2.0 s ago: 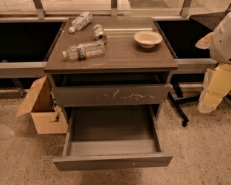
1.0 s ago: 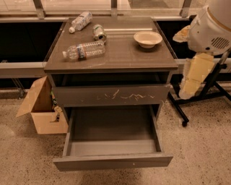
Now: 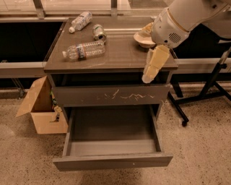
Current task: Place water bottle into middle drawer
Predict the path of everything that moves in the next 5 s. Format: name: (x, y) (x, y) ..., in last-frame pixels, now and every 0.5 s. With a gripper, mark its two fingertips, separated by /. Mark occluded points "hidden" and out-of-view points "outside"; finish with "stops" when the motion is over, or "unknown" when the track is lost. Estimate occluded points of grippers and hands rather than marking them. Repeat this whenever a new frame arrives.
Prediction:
robot gripper with yellow fingers: (146, 81)/(139, 33) (141, 77)/(134, 30) (129, 68)/(124, 25) (119, 63)/(116, 24) (110, 63)/(109, 27) (101, 62)/(98, 25) (94, 60)/(90, 24) (90, 62)/(86, 27) (87, 64)/(83, 32) (83, 64)/(80, 42) (80, 61)/(78, 46)

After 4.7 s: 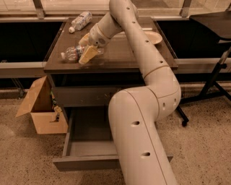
clear plastic water bottle: (83, 52) (82, 54) (80, 56) (77, 57) (74, 58) (73, 57) (69, 55) (64, 63) (62, 70) (66, 80) (71, 93)
robot gripper with yellow fingers: (82, 63)/(79, 43) (80, 61)/(78, 47) (77, 60)/(75, 49) (74, 60)/(72, 50) (71, 60)/(69, 51) (70, 59)/(68, 50) (66, 57)/(66, 47) (61, 66)/(60, 54) (58, 72)/(58, 60) (62, 83)/(62, 70) (66, 96)/(67, 82)

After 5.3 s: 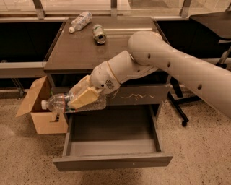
clear plastic water bottle: (75, 102) (80, 108) (92, 121) (101, 132) (106, 136) (111, 135) (117, 134) (120, 133) (121, 132) (120, 132) (119, 131)
robot gripper with yellow fingers: (70, 106)/(70, 92) (74, 111)/(75, 98) (86, 124)/(87, 112) (95, 134)/(96, 123) (100, 138)/(101, 128) (106, 138)/(107, 128) (111, 137)/(112, 127) (115, 135)/(116, 126) stops

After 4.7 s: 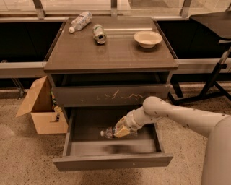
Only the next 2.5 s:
clear plastic water bottle: (119, 132) (119, 131) (120, 130) (124, 134) (130, 143) (132, 148)
robot gripper with yellow fingers: (115, 135)/(116, 126) (115, 134)/(116, 125) (116, 134)/(117, 121) (117, 138)/(121, 115) (122, 143)/(124, 111) (125, 145)/(126, 111)

